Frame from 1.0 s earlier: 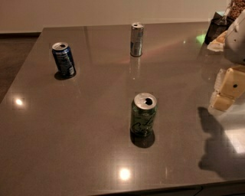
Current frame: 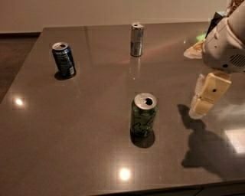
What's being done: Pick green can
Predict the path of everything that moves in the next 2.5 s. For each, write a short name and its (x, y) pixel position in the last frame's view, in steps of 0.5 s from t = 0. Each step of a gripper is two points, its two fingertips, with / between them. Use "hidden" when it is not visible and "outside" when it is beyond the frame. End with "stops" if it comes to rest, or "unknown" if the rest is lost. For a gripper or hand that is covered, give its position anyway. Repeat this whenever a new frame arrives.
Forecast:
green soda can: (144, 114) (144, 114) (144, 114) (143, 115) (142, 115) (145, 105)
robot gripper: (193, 117)/(184, 55) (172, 126)/(159, 63) (155, 138)/(139, 75) (143, 134)/(131, 90) (136, 125)/(129, 100) (139, 113)/(132, 89)

